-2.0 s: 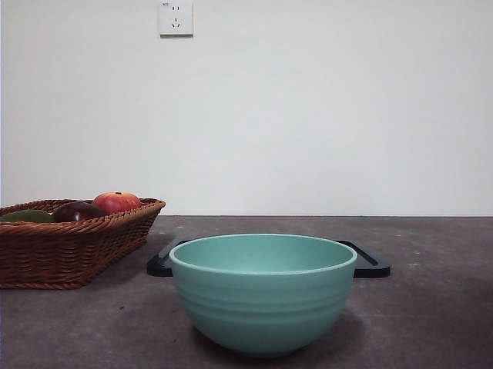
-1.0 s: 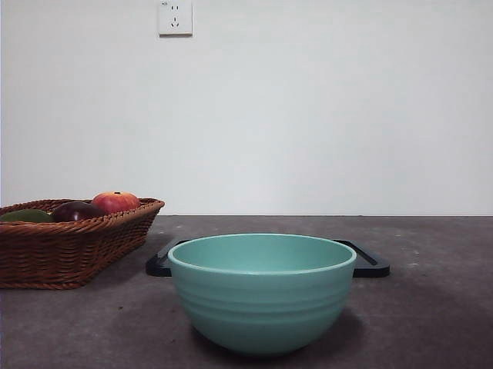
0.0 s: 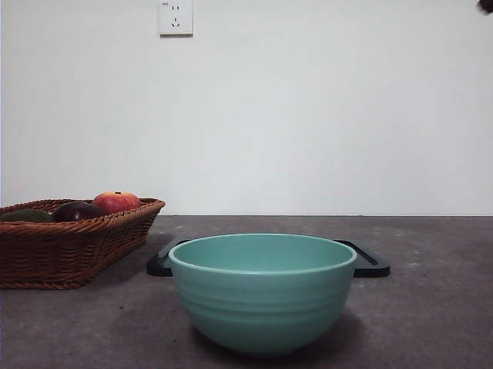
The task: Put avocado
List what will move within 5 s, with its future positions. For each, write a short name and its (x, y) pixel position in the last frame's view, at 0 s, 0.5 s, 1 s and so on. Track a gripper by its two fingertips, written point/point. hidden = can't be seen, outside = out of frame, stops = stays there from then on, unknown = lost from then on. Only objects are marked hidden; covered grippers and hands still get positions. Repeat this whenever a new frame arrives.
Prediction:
green avocado: (28, 225) (28, 225) (28, 225) (28, 225) (28, 225) (30, 210) (119, 85) (249, 176) (272, 260) (261, 271) (268, 281)
left gripper: outside (0, 20)/(28, 21) (0, 70)/(19, 71) (0, 144)/(40, 144) (0, 225)/(59, 226) (10, 218)/(47, 221) (96, 106)/(144, 83) (212, 192)/(284, 183) (231, 275)/(304, 281) (214, 280)/(295, 285) (217, 243)/(329, 234)
right gripper: (481, 9)/(491, 9) (445, 30)/(491, 30) (460, 45)/(491, 45) (456, 45)/(491, 45) (454, 45)/(491, 45) (454, 45)/(491, 45) (461, 48)/(491, 48) outside outside outside outside

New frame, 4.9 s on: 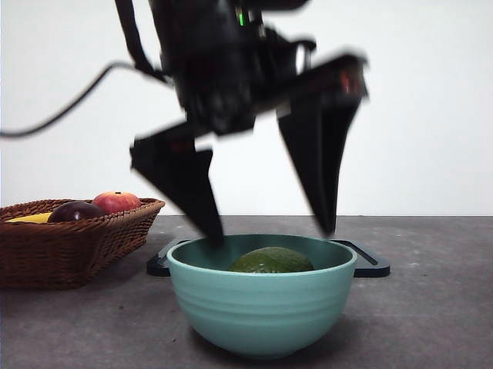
green avocado: (270, 281) (258, 281) (260, 281) (260, 281) (260, 281) (260, 277) (255, 239) (256, 226) stops
teal bowl: (263, 294) (263, 294) (263, 294) (263, 294) (263, 294) (262, 289) (259, 249) (258, 230) stops
right gripper: outside outside outside (412, 78)/(487, 86) (307, 212)/(402, 231) (316, 275)/(386, 284) (313, 234)/(326, 236) (297, 217)/(312, 220) (300, 171)/(367, 175) outside outside

